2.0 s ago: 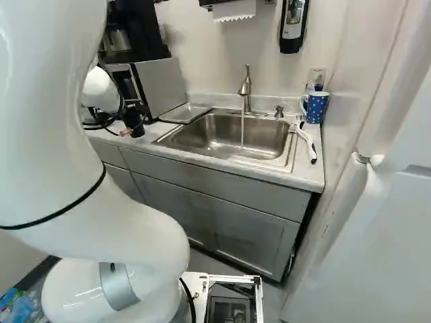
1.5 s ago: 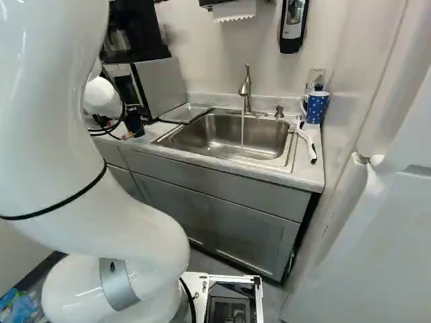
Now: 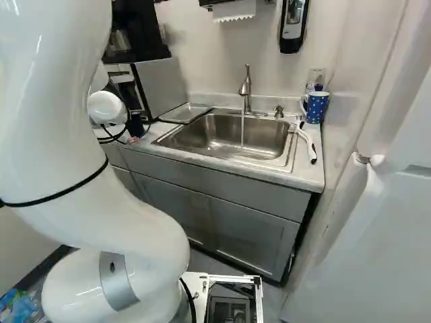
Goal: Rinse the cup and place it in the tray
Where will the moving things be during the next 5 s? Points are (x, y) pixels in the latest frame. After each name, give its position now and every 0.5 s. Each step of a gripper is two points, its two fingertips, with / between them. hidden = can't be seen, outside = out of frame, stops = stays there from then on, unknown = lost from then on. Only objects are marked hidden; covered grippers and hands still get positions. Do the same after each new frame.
black cup: (134, 122) (134, 121) (141, 111) (150, 100) (160, 95) (171, 93) (182, 92) (192, 91) (202, 98) (211, 105) (217, 114)
robot gripper: (144, 119)/(124, 116) (142, 118)/(126, 116) (149, 108)/(133, 106) (158, 98)/(142, 96) (168, 94)/(152, 92) (179, 92)/(163, 90) (190, 90)/(174, 88) (200, 90)/(184, 88) (210, 96)/(194, 94) (220, 103)/(203, 101) (225, 111)/(209, 109)

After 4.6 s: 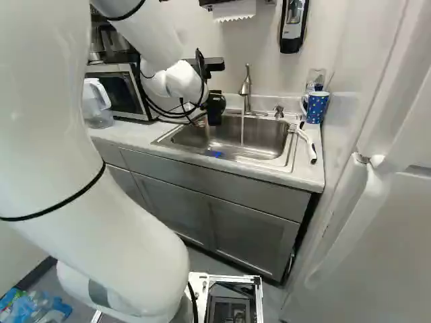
black cup: (214, 108) (218, 117) (224, 120) (228, 125) (232, 126) (236, 126) stops
robot gripper: (222, 105)/(206, 103) (226, 113)/(210, 111) (232, 118)/(216, 115) (236, 123)/(220, 121) (240, 124)/(224, 122) (244, 124)/(228, 122) stops

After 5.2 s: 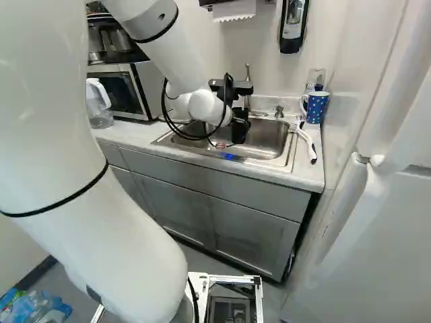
black cup: (239, 125) (239, 125) (239, 125) (239, 125) (239, 125) (239, 125) (239, 125) (238, 125) (233, 123) (223, 115) (217, 108)
robot gripper: (248, 124)/(231, 121) (248, 124)/(231, 121) (248, 124)/(231, 121) (248, 124)/(231, 121) (248, 124)/(231, 121) (248, 124)/(231, 121) (248, 124)/(231, 121) (247, 124)/(230, 121) (242, 121)/(225, 119) (232, 114)/(215, 112) (225, 107)/(209, 104)

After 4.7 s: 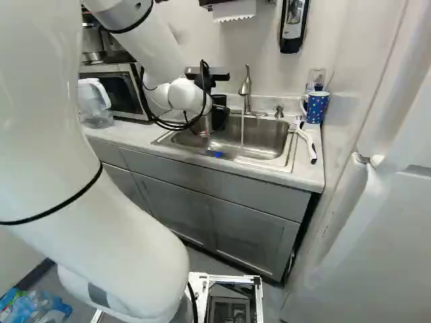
black cup: (218, 112) (215, 104) (213, 97) (211, 89) (210, 83) (210, 80) (210, 79) (211, 78) (211, 77) stops
robot gripper: (227, 111)/(210, 109) (224, 103)/(207, 101) (222, 95)/(205, 93) (221, 87)/(203, 85) (220, 81)/(202, 79) (220, 78)/(201, 76) (219, 79)/(202, 74) (219, 81)/(203, 73) (219, 83)/(206, 70) (217, 84)/(209, 67) (214, 83)/(213, 65)

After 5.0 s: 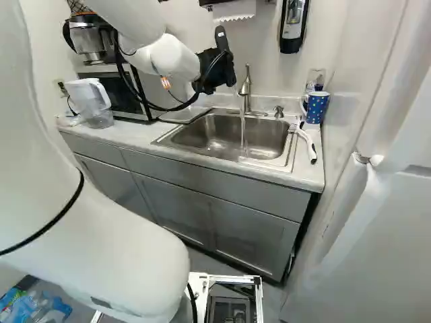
robot gripper: (214, 83)/(213, 65) (212, 82)/(215, 64) (209, 81)/(217, 64) (208, 81)/(218, 65) (209, 81)/(217, 64) (211, 82)/(216, 64) (212, 83)/(214, 64) (215, 83)/(212, 65) (217, 84)/(209, 67) (219, 83)/(205, 71) (219, 81)/(202, 73)

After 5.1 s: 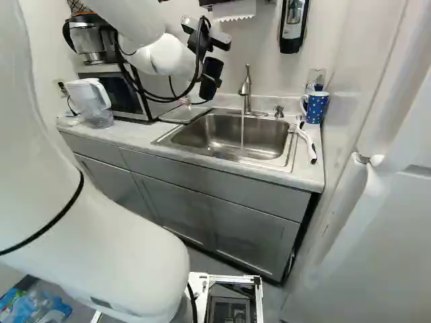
black cup: (210, 78) (210, 79) (210, 79) (207, 78) (198, 78) (189, 78) (185, 78) (182, 80) (184, 85) (185, 89) (186, 95)
robot gripper: (220, 81)/(202, 73) (220, 78)/(202, 75) (220, 76)/(201, 76) (216, 75)/(197, 76) (207, 75)/(189, 76) (198, 75)/(181, 76) (193, 75)/(176, 76) (190, 77)/(174, 78) (192, 82)/(175, 83) (193, 87)/(177, 87) (194, 92)/(178, 93)

